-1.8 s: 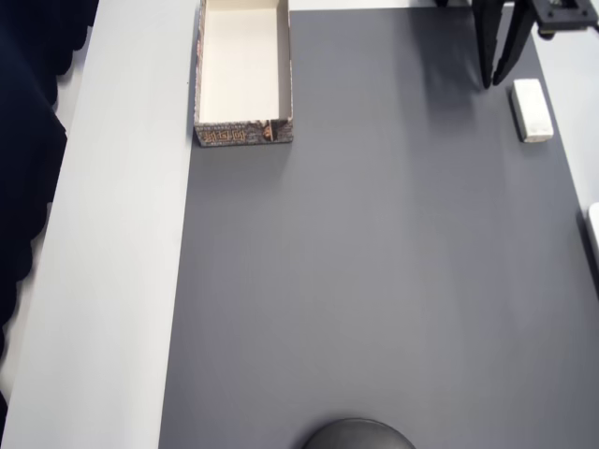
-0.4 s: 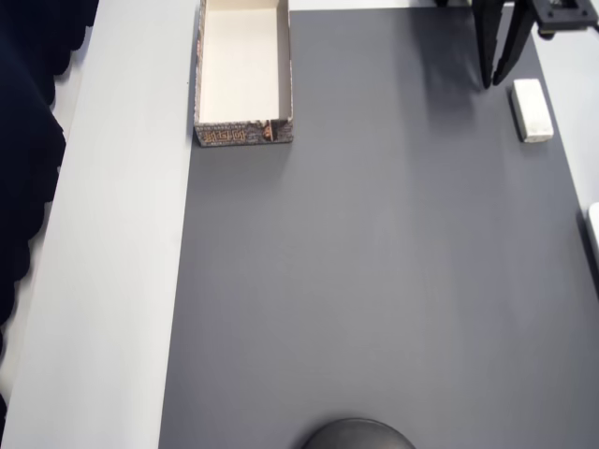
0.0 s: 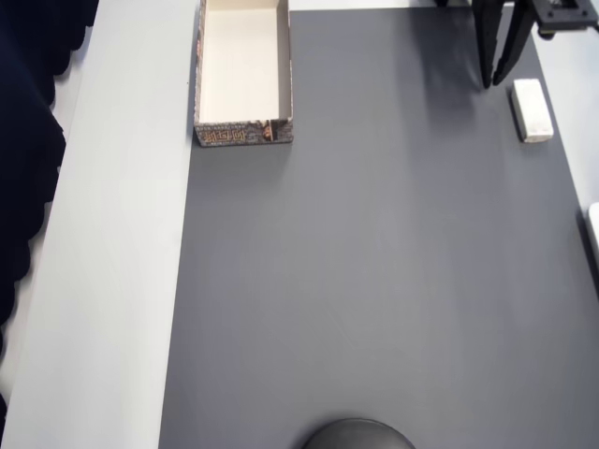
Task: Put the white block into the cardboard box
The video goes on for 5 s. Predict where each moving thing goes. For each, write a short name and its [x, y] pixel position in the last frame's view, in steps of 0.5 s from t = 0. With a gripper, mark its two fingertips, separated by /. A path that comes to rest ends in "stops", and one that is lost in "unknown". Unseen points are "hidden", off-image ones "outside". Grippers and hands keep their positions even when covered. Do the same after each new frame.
black gripper: [487, 87]/[495, 84] [488, 87]/[496, 84] [492, 84]/[501, 81] [513, 65]/[522, 62] [535, 75]/[545, 72] [534, 63]/[542, 61] [538, 69]/[547, 67] [543, 75]/[553, 74] [544, 87]/[554, 85] [534, 88]/[549, 87] [527, 90]/[552, 87]

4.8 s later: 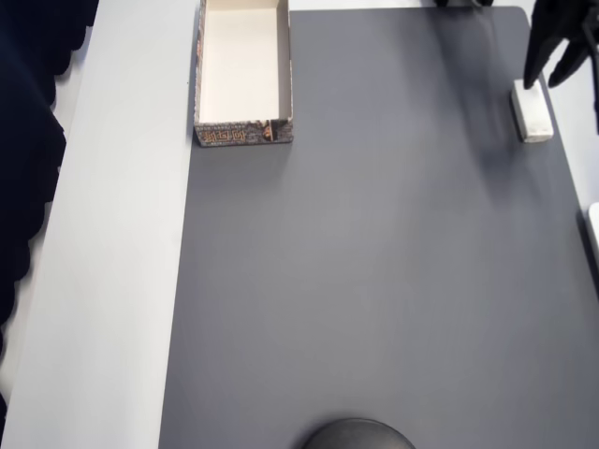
black gripper: [527, 88]/[550, 86] [526, 93]/[555, 90] [525, 98]/[560, 93] [520, 99]/[562, 93] [512, 97]/[561, 90] [508, 99]/[555, 94] [505, 102]/[551, 99] [508, 108]/[552, 106] [511, 114]/[553, 112] [513, 119]/[553, 117] [515, 120]/[550, 116]

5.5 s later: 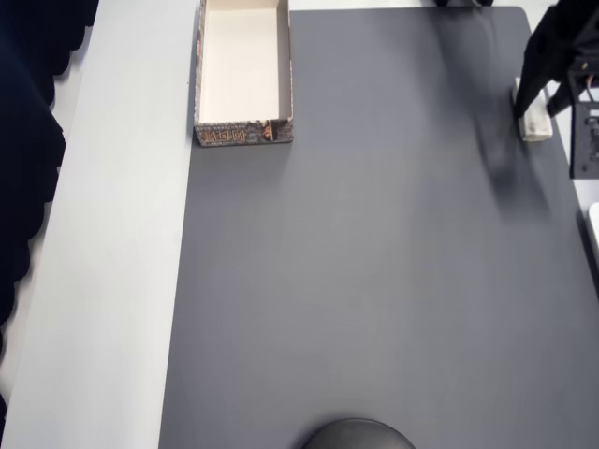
white block: [533, 109] [536, 77] [501, 61] [414, 34] [309, 5] [257, 10] [242, 32] [239, 49] hidden [238, 79] [238, 79]
black gripper: [517, 118]/[549, 115] [522, 87]/[555, 83] [484, 70]/[519, 67] [396, 43]/[430, 43] [290, 9]/[325, 14] [238, 11]/[272, 19] [225, 36]/[257, 43] [224, 56]/[256, 62] [228, 66]/[261, 70] [227, 70]/[261, 74] [225, 65]/[264, 71]

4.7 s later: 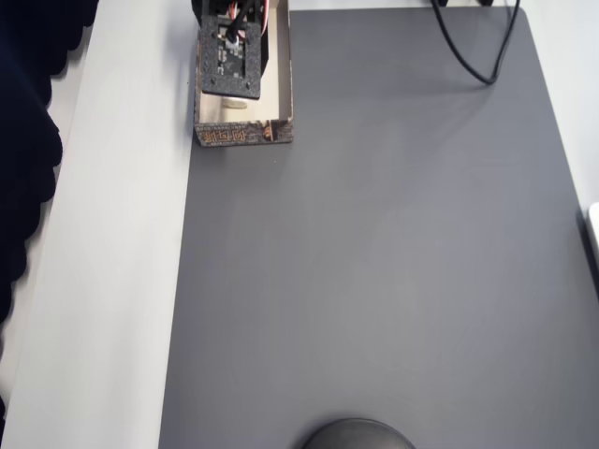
black gripper: [226, 70]/[260, 75] [224, 62]/[266, 68] outside [449, 8]/[458, 7] [481, 17]/[490, 15] [511, 29]/[521, 26] [501, 47]/[511, 45] [492, 66]/[501, 63] [483, 82]/[492, 79] stops

